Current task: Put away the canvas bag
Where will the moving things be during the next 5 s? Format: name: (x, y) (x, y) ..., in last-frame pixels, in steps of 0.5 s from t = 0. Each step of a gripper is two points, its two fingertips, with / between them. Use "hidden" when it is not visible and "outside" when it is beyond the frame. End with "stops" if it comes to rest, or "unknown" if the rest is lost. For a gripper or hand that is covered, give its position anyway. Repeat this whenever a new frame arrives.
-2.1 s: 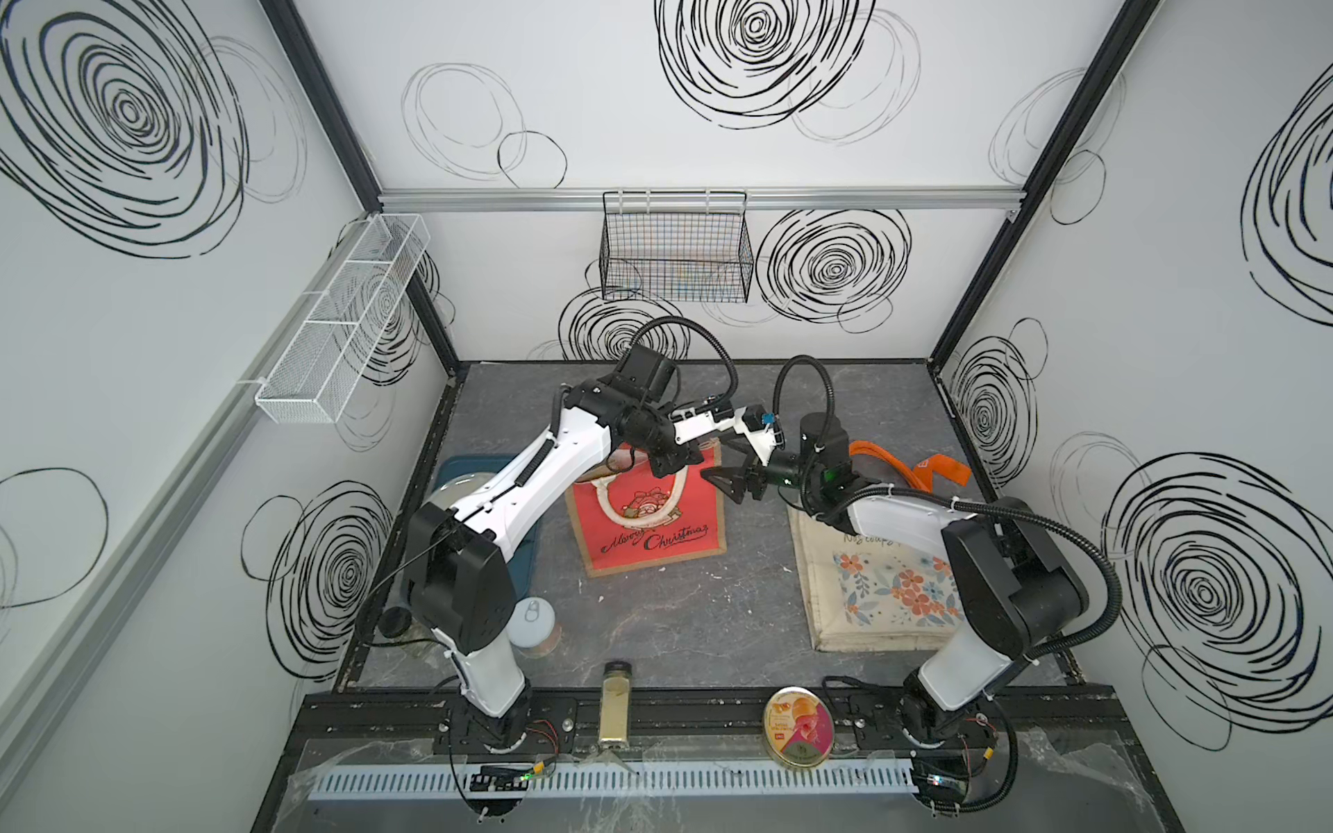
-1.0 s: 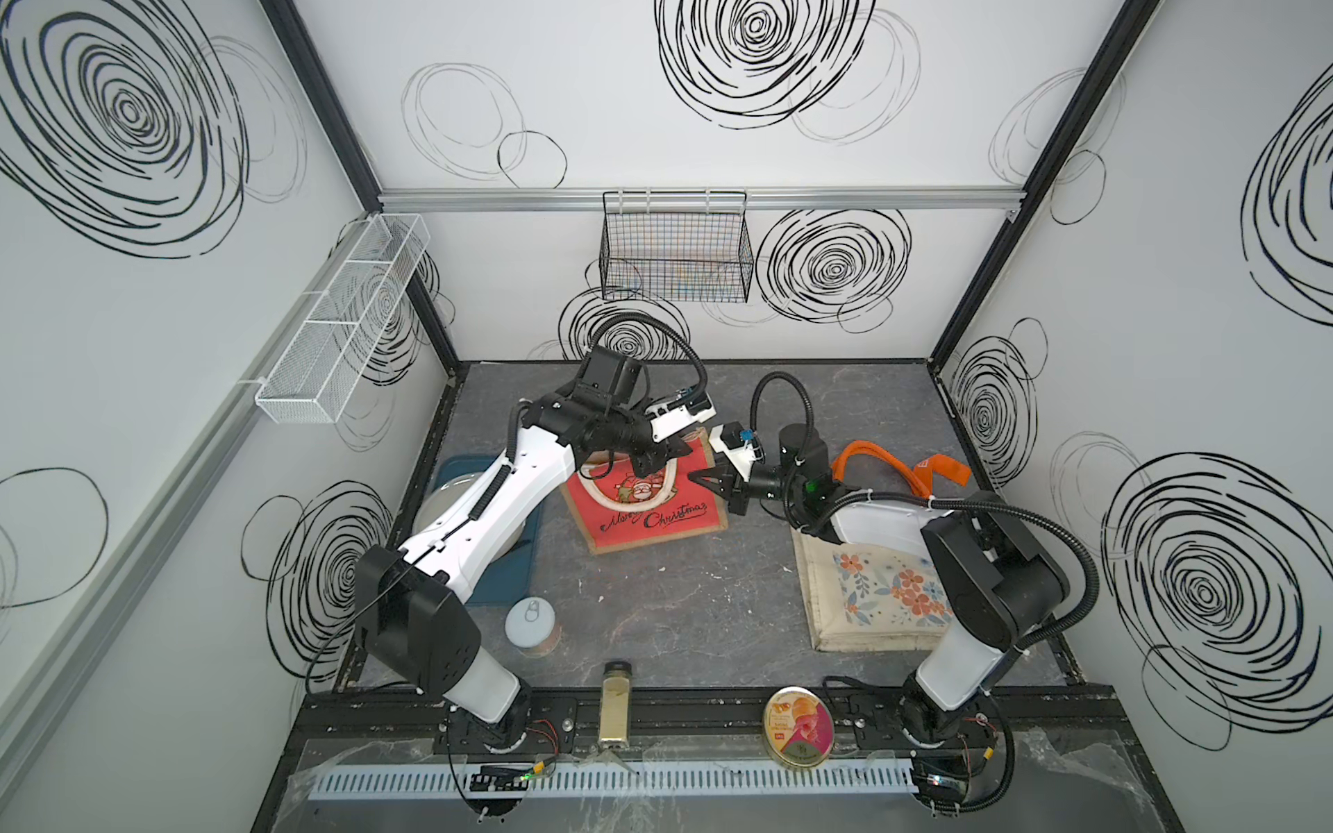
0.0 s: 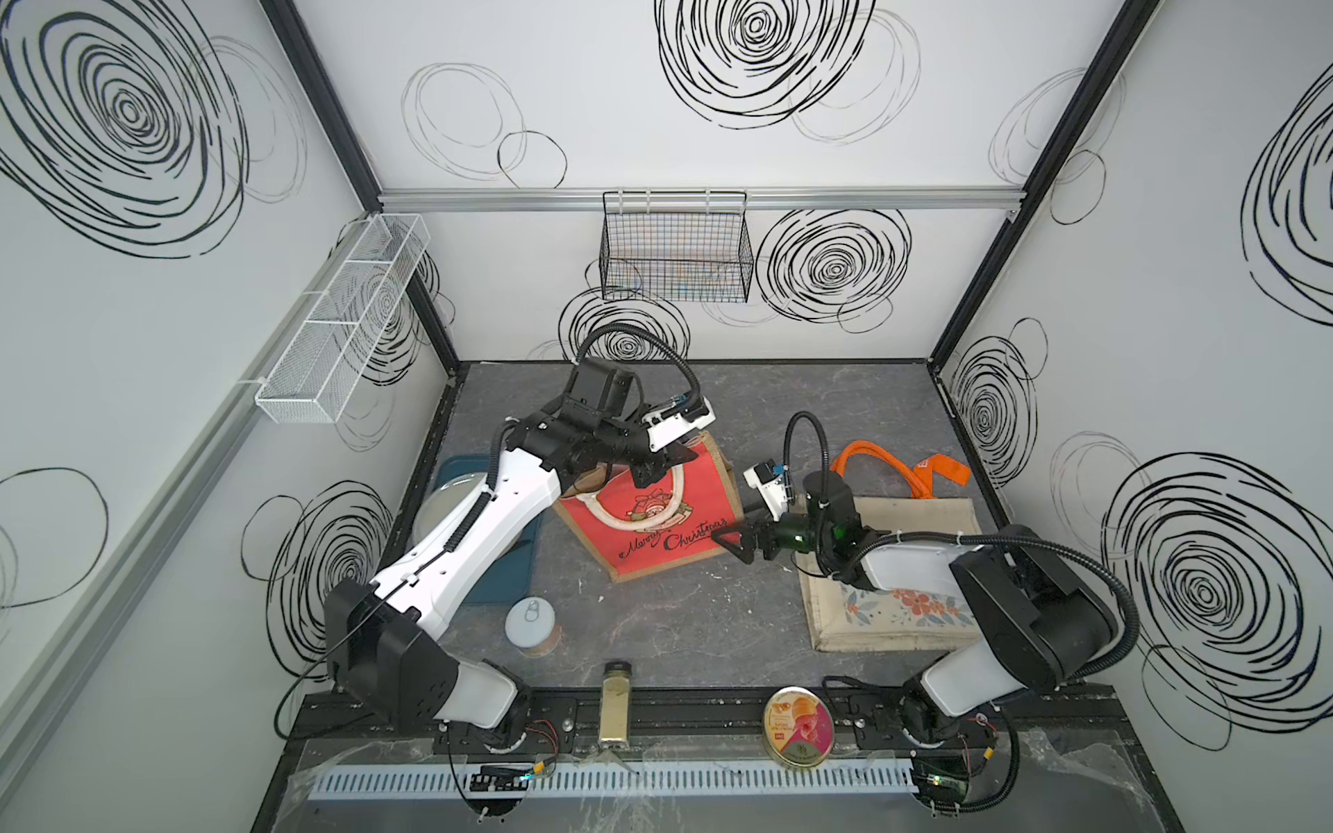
robot's left gripper: (692, 446)/(695, 456) (691, 447)/(695, 457) (694, 442)/(698, 452) (700, 458)/(703, 468) (706, 463)/(709, 473) (702, 461)/(705, 470) (699, 458)/(702, 468) (695, 457)/(698, 466) (693, 456)/(696, 466) (694, 449)/(699, 458) (552, 341)/(610, 342)
robot's right gripper: (712, 535)/(734, 515) (694, 531)/(700, 522) (705, 534)/(721, 511) (731, 493)/(761, 456) (705, 497)/(722, 462) (704, 493)/(706, 489) (695, 515)/(710, 488) (691, 519)/(708, 489) (698, 524)/(700, 522) (698, 539)/(699, 537) (696, 552)/(698, 550)

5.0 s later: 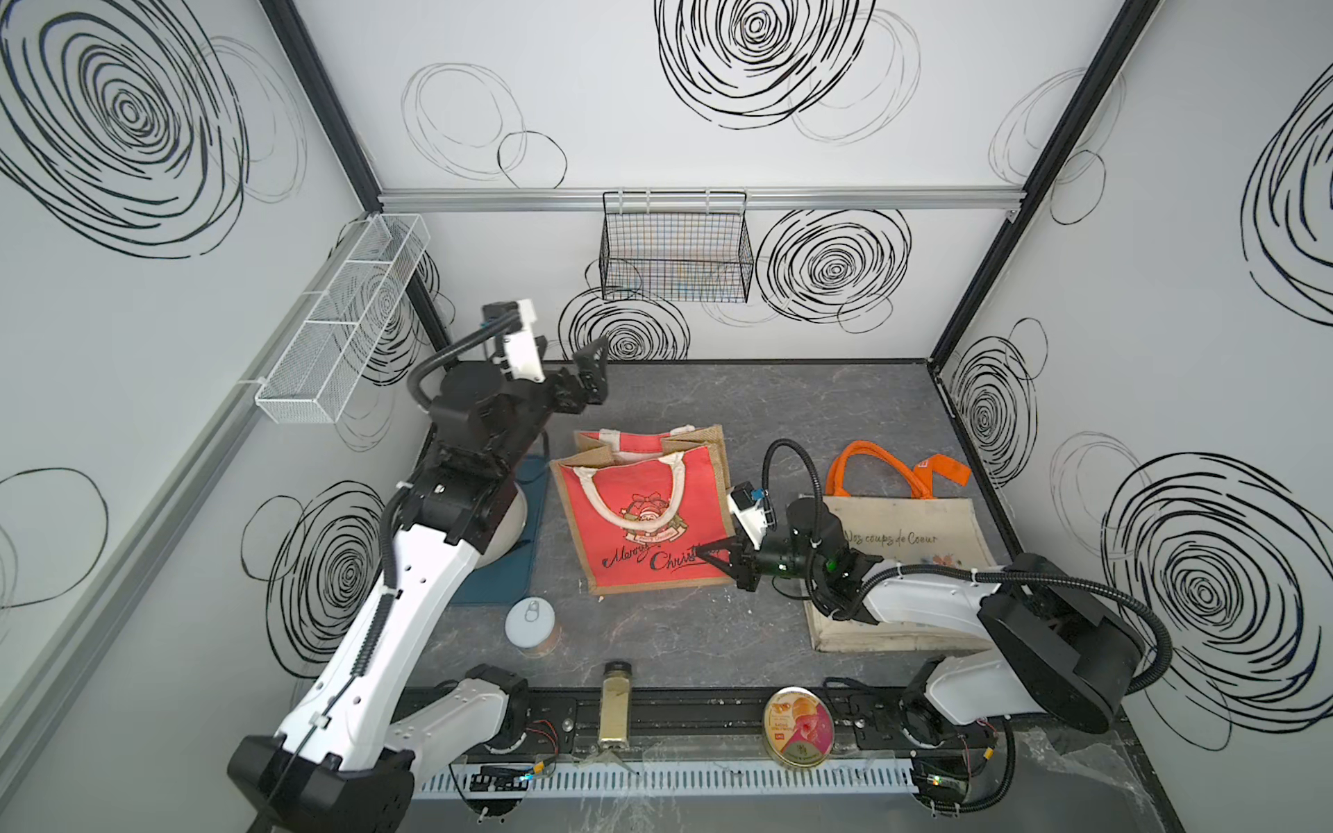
red Christmas canvas bag: (644, 510) (667, 498) (681, 481) (686, 426) (678, 469) (685, 495) (685, 506) (682, 514) stops
robot's left gripper: (552, 341)/(611, 342) (525, 454)/(563, 432) (617, 505)/(635, 499) (635, 420)/(636, 419) (610, 487)/(617, 482) (607, 522)/(624, 513) (609, 500)/(632, 490) (604, 549)/(622, 540) (624, 482)/(626, 481) (661, 559)/(662, 559) (645, 569)/(646, 568)
robot's right gripper: (696, 552)/(698, 550) (714, 540)/(715, 539) (723, 537)/(724, 536) (721, 459)/(722, 459) (706, 519)/(709, 521) (716, 532)/(739, 544) (732, 517)/(767, 528) (721, 527)/(757, 530) (724, 513)/(763, 512) (679, 554)/(683, 553) (718, 560)/(718, 560)

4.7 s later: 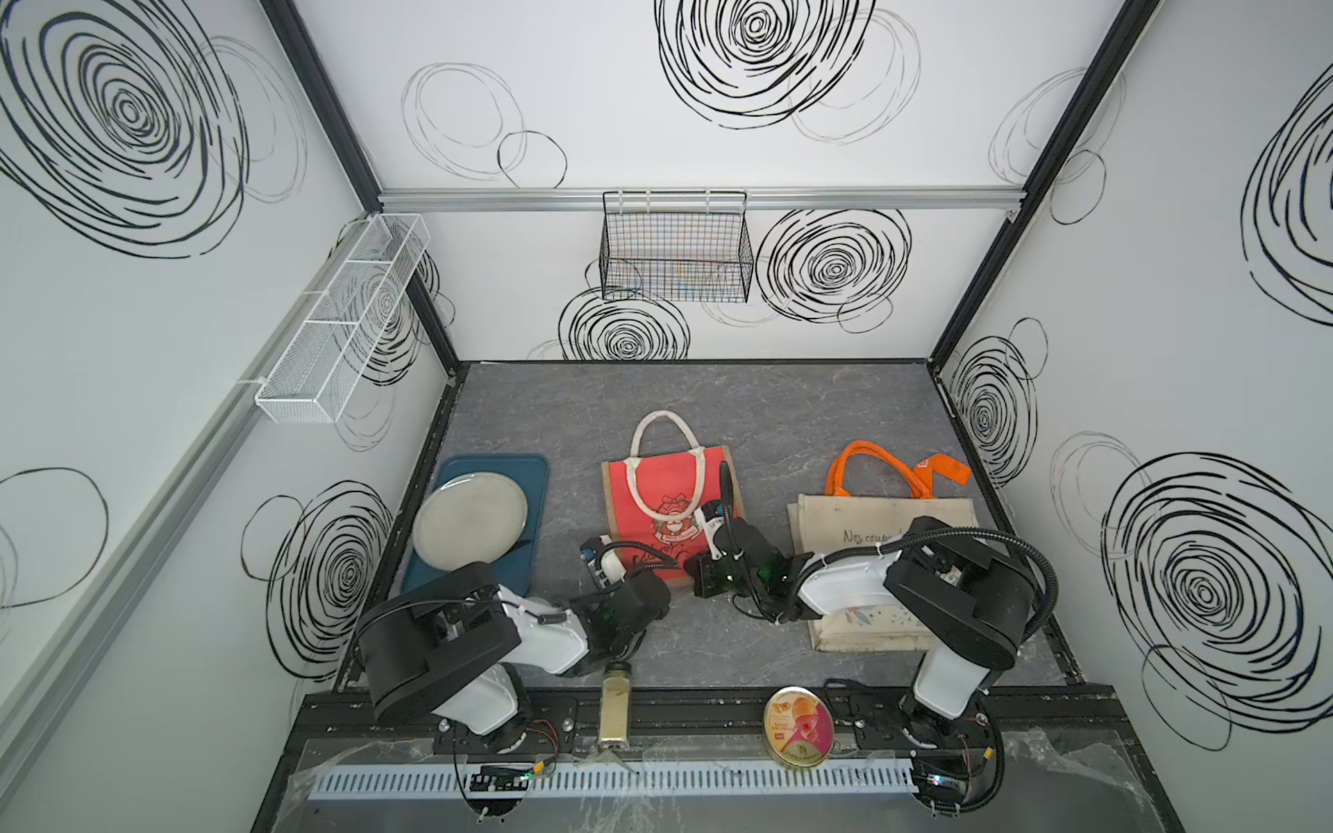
robot's left gripper: (647, 569)/(648, 568) (646, 567)/(646, 566) (631, 549)/(642, 542) (612, 552)/(635, 538) (614, 564)/(634, 553) (616, 512)/(639, 489) (612, 534)/(623, 525) (613, 549)/(621, 541) (614, 552)/(619, 546) (615, 555)/(618, 551) (613, 563)/(628, 551)
robot's right gripper: (687, 564)/(688, 564) (736, 551)/(737, 551) (730, 534)/(745, 534) (720, 537)/(744, 535) (722, 558)/(738, 556) (715, 545)/(752, 541) (664, 519)/(702, 500) (645, 529)/(659, 509) (656, 515)/(658, 513) (671, 431)/(679, 424) (683, 423)/(704, 412)

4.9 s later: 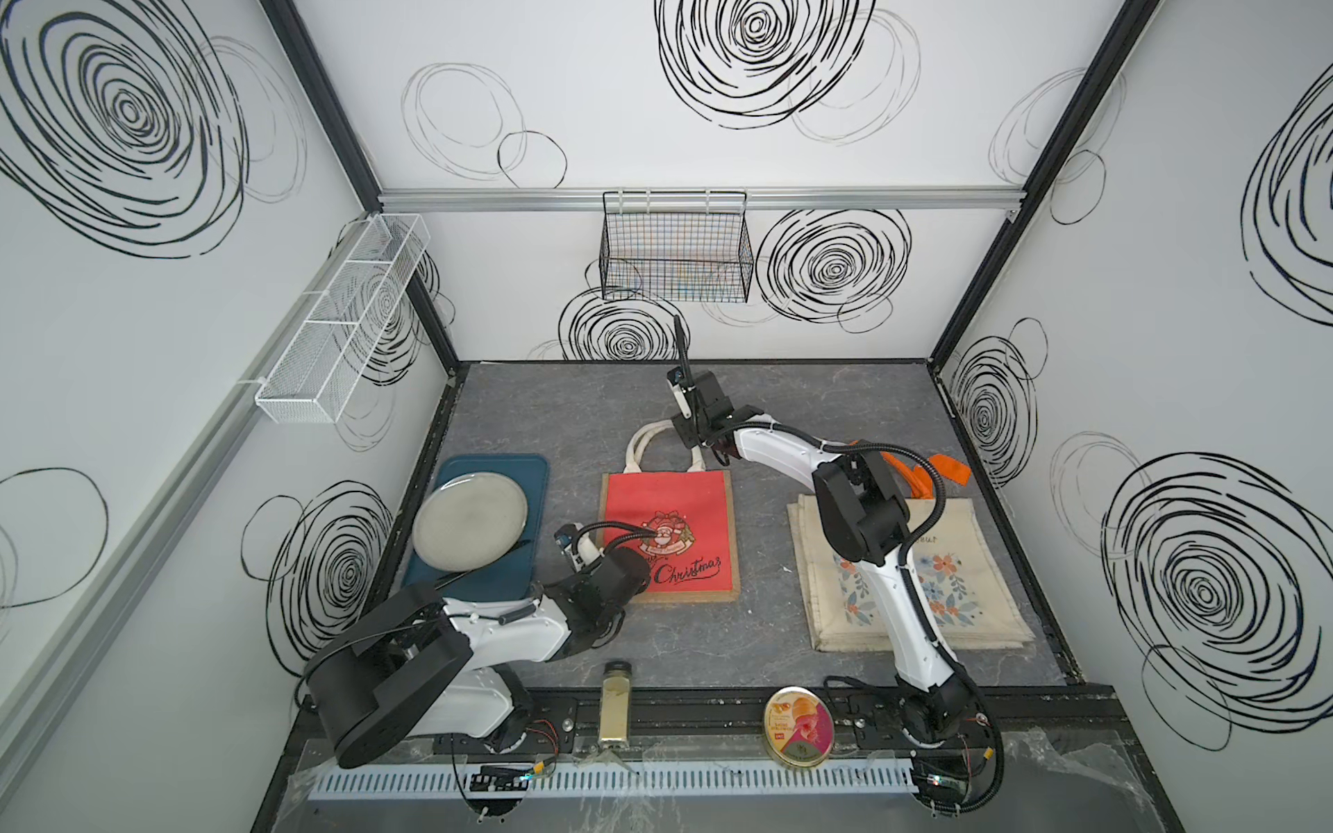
robot's left gripper: (614, 562)/(623, 554) (623, 534)/(661, 517) (604, 539)/(636, 529) (646, 551)/(665, 546) (632, 533)/(652, 527) (604, 498)/(626, 492) (536, 464)/(587, 444) (486, 487)/(540, 469) (493, 478)/(547, 466) stops
robot's right gripper: (682, 420)/(702, 408) (685, 438)/(729, 423) (699, 536)/(745, 527) (720, 532)/(758, 529) (726, 524)/(766, 520) (726, 490)/(769, 484) (829, 443)/(878, 455) (896, 493)/(950, 511) (872, 469)/(922, 480) stops

